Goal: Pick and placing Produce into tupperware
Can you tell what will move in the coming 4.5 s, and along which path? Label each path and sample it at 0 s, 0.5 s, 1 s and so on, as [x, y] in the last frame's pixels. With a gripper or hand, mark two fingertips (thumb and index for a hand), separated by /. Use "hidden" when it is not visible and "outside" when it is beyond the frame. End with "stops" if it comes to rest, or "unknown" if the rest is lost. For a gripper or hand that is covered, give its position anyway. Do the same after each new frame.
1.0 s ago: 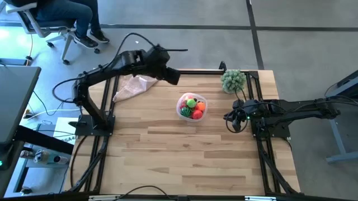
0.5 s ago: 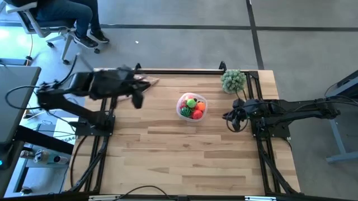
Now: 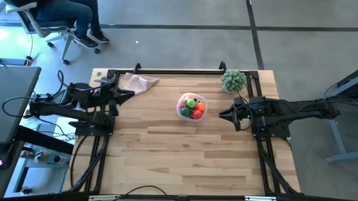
human hand: outside outside outside outside outside outside outside [1, 157]/[7, 159] [1, 155]/[9, 155] [1, 153]/[10, 151]
robot's left gripper: [136, 93]/[136, 93] [121, 94]/[121, 94] [135, 105]/[135, 105] [140, 112]/[140, 112] stops
robot's right gripper: [219, 116]/[219, 114] [230, 110]/[229, 108] [245, 106]/[244, 104] [232, 114]/[231, 112] [225, 118]/[224, 116] stops

